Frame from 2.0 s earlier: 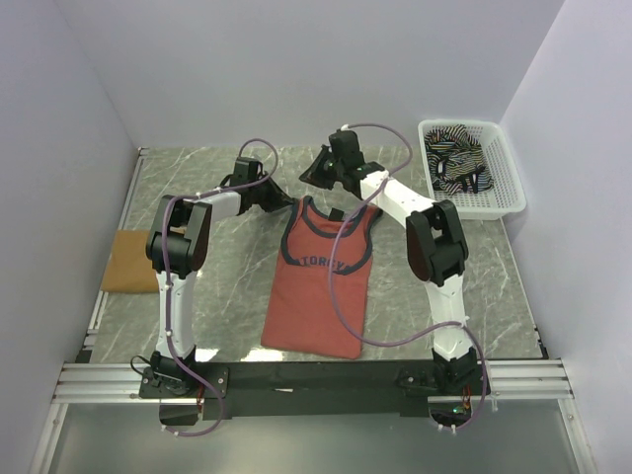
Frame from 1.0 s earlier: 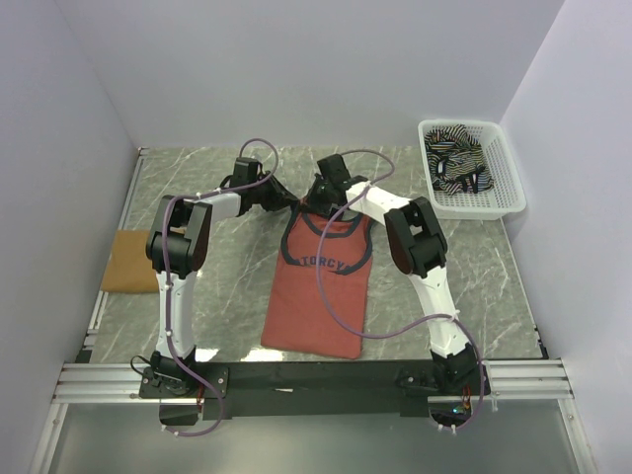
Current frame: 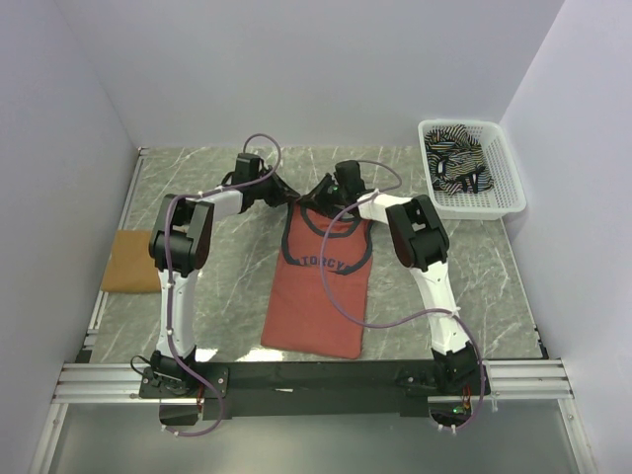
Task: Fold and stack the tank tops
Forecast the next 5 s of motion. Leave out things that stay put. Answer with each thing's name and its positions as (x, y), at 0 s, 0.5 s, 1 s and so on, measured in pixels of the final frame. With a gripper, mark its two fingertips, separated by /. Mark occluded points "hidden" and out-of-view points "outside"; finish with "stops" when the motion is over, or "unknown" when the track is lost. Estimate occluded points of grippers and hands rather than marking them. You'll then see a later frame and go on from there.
robot's left gripper: (300, 196)/(300, 196) (276, 183)/(277, 182) (286, 203)/(286, 203) (296, 205)/(296, 205) (297, 204)/(297, 204) (298, 200)/(298, 200) (304, 198)/(304, 198) (297, 193)/(297, 193) (297, 186)/(302, 182) (352, 177)/(354, 176) (357, 201)/(358, 200)
robot's right gripper: (299, 203)/(299, 203) (300, 200)/(300, 200) (304, 198)/(304, 198) (297, 196)/(297, 196) (293, 187)/(294, 189) (310, 168)/(313, 172) (324, 168)/(327, 171) (357, 197)/(364, 202) (380, 197)/(388, 202) (374, 195)/(379, 199) (372, 199)/(372, 199)

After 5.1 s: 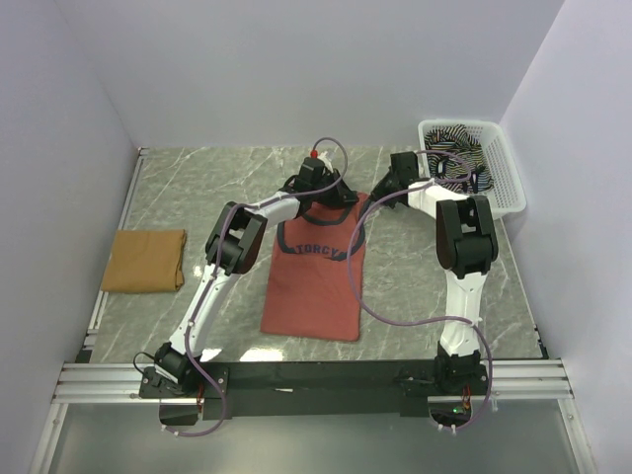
robot's left gripper: (357, 200)/(357, 200) (356, 200)/(356, 200) (353, 199)/(354, 198) (338, 185)/(341, 183) (327, 172)/(328, 171) (305, 207)/(308, 205) (275, 254)/(284, 248) (262, 297)/(273, 289) (260, 330)/(271, 322) (269, 332)/(278, 324) (275, 329)/(276, 327)
robot's right gripper: (372, 198)/(372, 198) (364, 185)/(364, 185) (357, 189)/(357, 189) (353, 188)/(356, 190) (346, 189)/(348, 192) (341, 185)/(344, 188) (334, 177)/(347, 186) (355, 185)/(369, 195) (370, 307)/(381, 313) (367, 317)/(376, 323) (354, 324)/(362, 328)

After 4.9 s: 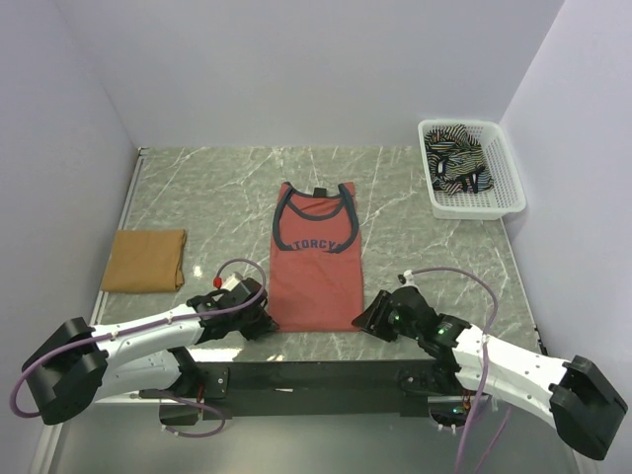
red tank top with dark trim: (316, 262) (316, 262) (318, 266) (320, 270) (320, 253) (319, 233) (319, 228) (319, 228) (320, 229) (303, 238) (251, 250)
robot's left gripper: (274, 329)/(277, 327) (276, 328)/(276, 327) (275, 331)/(276, 330) (280, 335)/(281, 334) (277, 246)/(278, 245) (282, 189)/(292, 180) (259, 203)/(276, 189) (267, 237)/(287, 227) (281, 232)/(296, 226) (285, 237)/(285, 237) (210, 241)/(210, 241)
robot's right gripper: (354, 324)/(362, 328) (361, 323)/(368, 327) (361, 327)/(361, 327) (365, 333)/(365, 333) (368, 256)/(368, 256) (351, 190)/(366, 199) (347, 217)/(361, 222) (354, 256)/(354, 256) (356, 254)/(356, 254) (349, 244)/(361, 248) (346, 230)/(359, 233)

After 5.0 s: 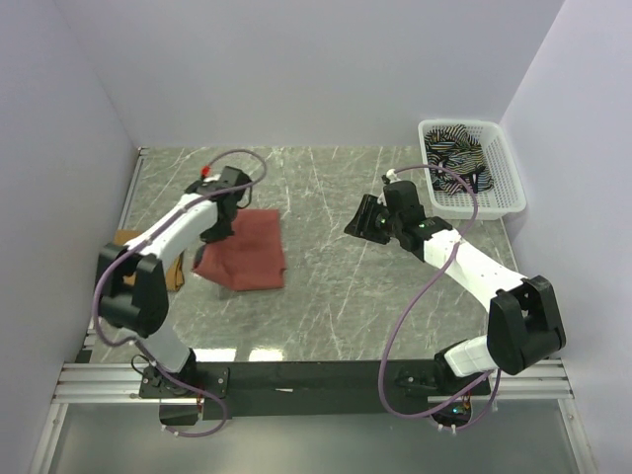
red tank top with dark trim: (245, 251) (167, 252) (151, 255) stops
black and white striped tank top: (457, 160) (457, 160) (457, 160) (457, 160) (457, 160) (457, 160) (457, 160) (455, 162) (453, 162) (441, 136) (363, 119)
robot's left gripper: (210, 241)/(210, 241) (140, 232)/(140, 232) (97, 242)/(128, 228) (186, 201)/(219, 186) (246, 236)/(276, 230) (251, 235)/(281, 231) (253, 239)/(283, 234) (254, 238)/(284, 234) (259, 234)/(287, 231) (258, 228)/(286, 225) (233, 209)/(260, 201)
robot's right gripper: (346, 230)/(359, 233) (344, 230)/(355, 233) (344, 230)/(358, 234) (404, 151)/(421, 163) (449, 138)/(461, 155) (445, 146)/(452, 164) (444, 158)/(446, 165) (445, 162)/(445, 162) (450, 109)/(450, 109) (430, 57)/(430, 57) (424, 27)/(424, 27)

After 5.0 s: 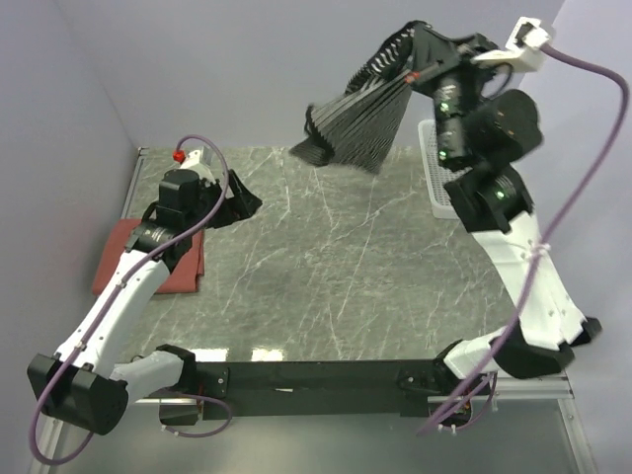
black and white striped tank top: (362, 112) (368, 230) (369, 242) (369, 241) (369, 241) (369, 241) (369, 241) (365, 243) (352, 248) (342, 249) (339, 250)
robot's left gripper: (234, 210)/(261, 202) (242, 220)/(266, 210) (311, 261)/(335, 261) (380, 263)/(402, 270) (377, 272)/(397, 277) (393, 264)/(414, 266) (392, 271)/(401, 271) (380, 270)/(380, 270) (278, 262)/(278, 262) (236, 286)/(251, 272) (236, 294)/(252, 283)
robot's right gripper: (421, 25)/(421, 25) (354, 94)/(375, 107) (394, 185)/(417, 200) (430, 246)/(445, 263) (421, 271)/(435, 286) (422, 270)/(436, 285) (421, 271)/(434, 285) (418, 274)/(432, 288) (395, 306)/(410, 318) (389, 321)/(404, 332) (385, 331)/(398, 339)

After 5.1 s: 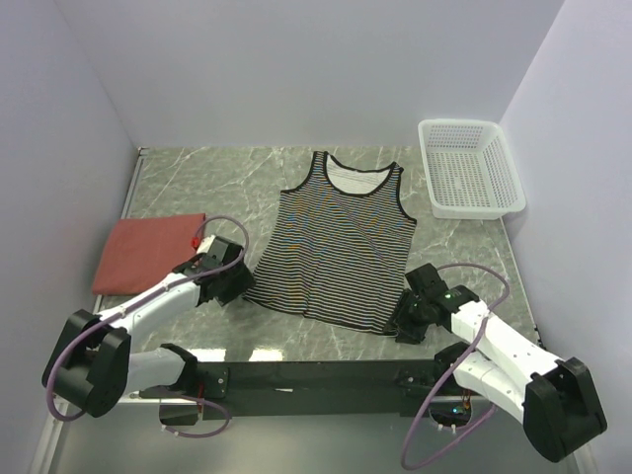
black and white striped tank top: (339, 250) (337, 249) (333, 235) (330, 180) (326, 133) (322, 218) (321, 208) (329, 176) (322, 114) (323, 150) (322, 225)
robot's left gripper: (237, 295)/(253, 284) (250, 288)/(250, 288) (231, 279)/(231, 279) (240, 122)/(240, 122) (215, 92)/(215, 92) (249, 239)/(249, 239) (224, 183)/(224, 183) (234, 95)/(234, 95) (240, 12)/(240, 12) (247, 157)/(247, 157) (255, 299)/(266, 286)
robot's right gripper: (384, 332)/(396, 341) (392, 341)/(393, 341) (401, 319)/(401, 319) (362, 123)/(362, 123) (419, 101)/(419, 101) (398, 272)/(398, 272) (430, 183)/(430, 183) (421, 100)/(421, 100) (409, 21)/(409, 21) (394, 167)/(394, 167) (390, 274)/(407, 288)

